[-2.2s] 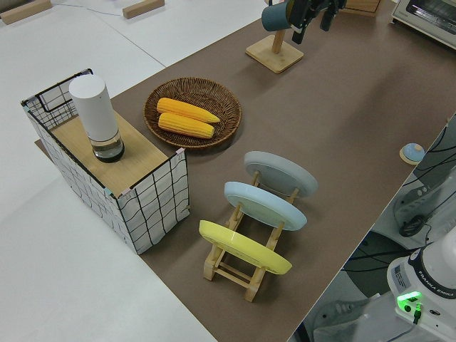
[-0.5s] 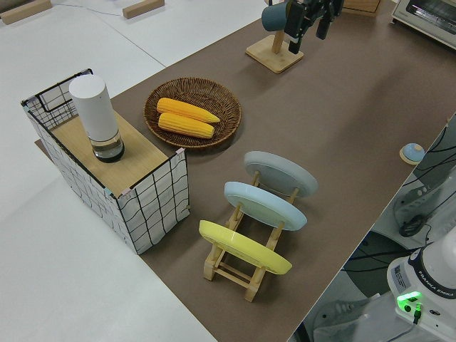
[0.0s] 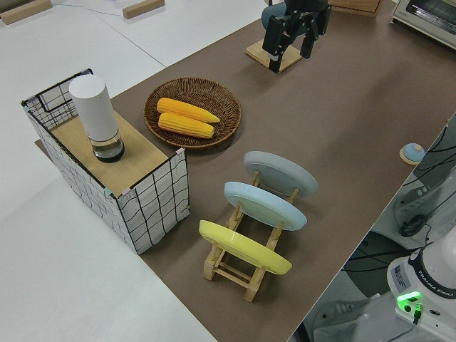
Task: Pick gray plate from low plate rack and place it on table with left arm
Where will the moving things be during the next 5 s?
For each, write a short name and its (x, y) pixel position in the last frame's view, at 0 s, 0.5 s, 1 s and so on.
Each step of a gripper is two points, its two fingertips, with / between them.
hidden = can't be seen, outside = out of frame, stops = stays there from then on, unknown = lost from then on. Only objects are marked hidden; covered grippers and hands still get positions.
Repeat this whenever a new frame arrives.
gray plate: (281, 174) (281, 174) (281, 174) (281, 174) (281, 174) (281, 174) (281, 173) (282, 172) (287, 165) (293, 156) (308, 139)
robot's left gripper: (302, 57)/(274, 70) (286, 84)/(255, 99) (282, 106)/(252, 122) (283, 126)/(255, 144) (281, 145)/(254, 163) (282, 153)/(256, 171) (280, 157)/(258, 173) (271, 166)/(267, 168) (271, 165)/(268, 167) (277, 154)/(273, 156) (296, 121)/(293, 123)

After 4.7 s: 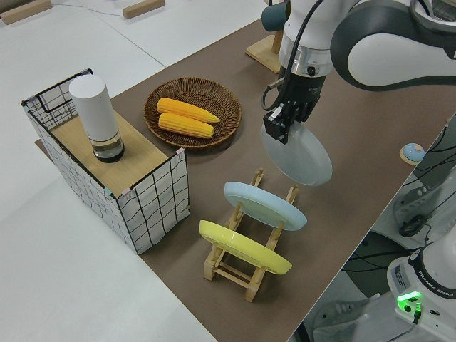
gray plate: (296, 151) (319, 128) (342, 105) (360, 87) (363, 90) hidden hidden hidden (348, 140) (344, 145) (340, 151)
robot's left gripper: (283, 140)/(280, 143) (313, 102)/(310, 104) (333, 90)/(330, 92) (345, 79)/(343, 82) (344, 88)/(341, 92) (333, 112)/(330, 116) (327, 126)/(325, 129) (326, 135)/(323, 138) (326, 141)/(324, 144) (323, 143)/(321, 145) (329, 137)/(313, 154)

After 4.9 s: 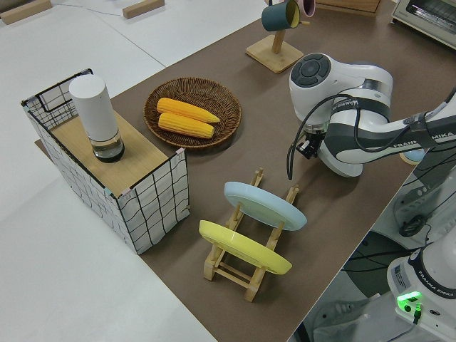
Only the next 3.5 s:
robot's left gripper: (328, 139)/(315, 153) (328, 128)/(305, 150) (319, 112)/(295, 133) (321, 71)/(296, 93) (328, 42)/(304, 62) (326, 45)/(302, 63) (326, 44)/(301, 62) (324, 50)/(299, 64)

